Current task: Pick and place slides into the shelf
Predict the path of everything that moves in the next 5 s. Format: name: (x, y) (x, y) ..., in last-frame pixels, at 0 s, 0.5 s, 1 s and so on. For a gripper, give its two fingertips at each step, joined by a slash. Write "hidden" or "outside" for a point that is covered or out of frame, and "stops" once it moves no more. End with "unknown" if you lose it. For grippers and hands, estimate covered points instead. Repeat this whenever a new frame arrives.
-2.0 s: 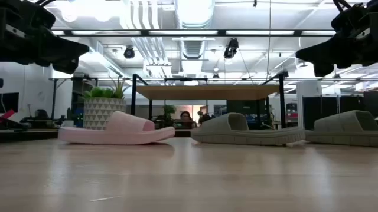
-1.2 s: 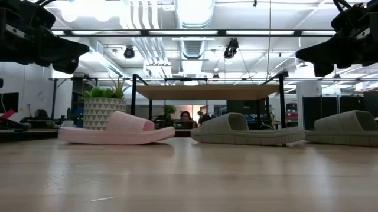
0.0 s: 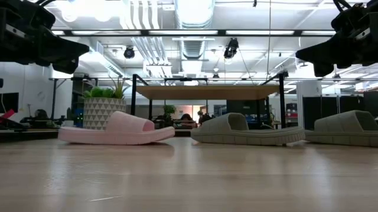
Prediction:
robot's left gripper: (84, 51)/(84, 51) (84, 51)/(84, 51) (84, 51)/(84, 51) (84, 51)/(84, 51) (84, 51)/(84, 51) (86, 34)/(86, 34) (90, 26)/(89, 25) (93, 9)/(88, 1) (100, 19)/(97, 13) (103, 24)/(100, 19) (103, 26)/(101, 20)
robot's right gripper: (296, 56)/(296, 56) (296, 56)/(296, 56) (296, 56)/(296, 56) (296, 56)/(296, 56) (296, 56)/(296, 56) (295, 52)/(295, 52) (296, 19)/(296, 20) (280, 20)/(276, 24) (286, 24)/(282, 28) (324, 53)/(317, 52) (367, 90)/(354, 85)

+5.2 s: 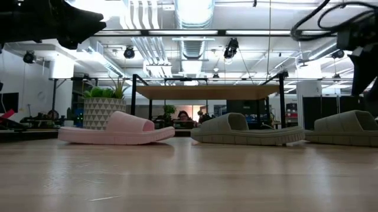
olive green slide sandal: (353, 131) (353, 131) (353, 131) (353, 131) (349, 115) (319, 71) (278, 32) (256, 29) (241, 42) (236, 61) (242, 70)
robot's right gripper: (368, 103)/(355, 96) (365, 118)/(353, 108) (352, 122)/(342, 112) (347, 120)/(344, 116) (335, 104)/(335, 104) (299, 52)/(299, 52) (263, 26)/(264, 25) (249, 24)/(250, 24) (235, 38)/(235, 38) (231, 55)/(231, 55) (237, 65)/(237, 65)

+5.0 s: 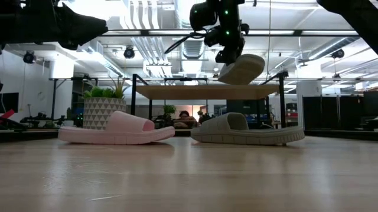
olive green slide sandal: (242, 70) (249, 75) (252, 78) stops
robot's right gripper: (236, 65)/(237, 65) (242, 72)/(242, 72) (246, 77)/(246, 77) (244, 80)/(245, 75) (238, 76)/(241, 70) (236, 60)/(239, 56) (243, 22)/(247, 20) (254, 38)/(253, 34) (245, 74)/(241, 67) (242, 94)/(238, 85) (243, 103)/(238, 94)

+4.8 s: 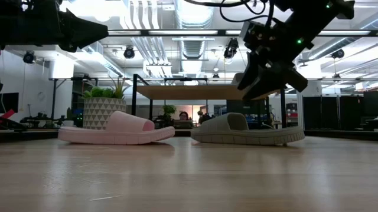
robot's right gripper: (243, 98)/(239, 89) (240, 108)/(235, 98) (236, 117)/(231, 106) (233, 120)/(228, 107) (231, 120)/(227, 108) (227, 121)/(222, 110) (224, 125)/(220, 113) (219, 125)/(216, 113) stops

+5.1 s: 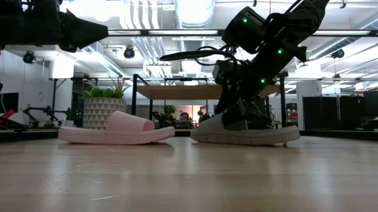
olive green slide sandal: (243, 131) (242, 130) (243, 127) (243, 127) (243, 127) (243, 122) (243, 116) (243, 99) (243, 81) (239, 64) (234, 48)
robot's right gripper: (219, 125)/(216, 114) (218, 122)/(217, 116) (218, 120)/(217, 118) (218, 120)/(217, 119) (218, 120)/(217, 119) (218, 119)/(217, 117) (217, 104)/(217, 103) (218, 89)/(217, 88) (217, 75)/(217, 74) (218, 51)/(218, 50) (215, 34)/(215, 33)

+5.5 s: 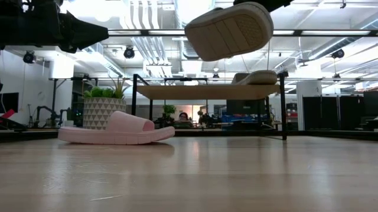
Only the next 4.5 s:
olive green slide sandal: (229, 31) (228, 25) (222, 18) (219, 29) (217, 39) (218, 45) (217, 52) (213, 63) (217, 71) (219, 78)
robot's right gripper: (217, 25)/(218, 24) (221, 18)/(222, 18) (222, 10)/(223, 10) (217, 27)/(218, 26) (217, 38)/(217, 37) (218, 43)/(218, 42) (216, 38)/(216, 38) (205, 55)/(205, 55) (211, 63)/(211, 63) (212, 74)/(212, 74)

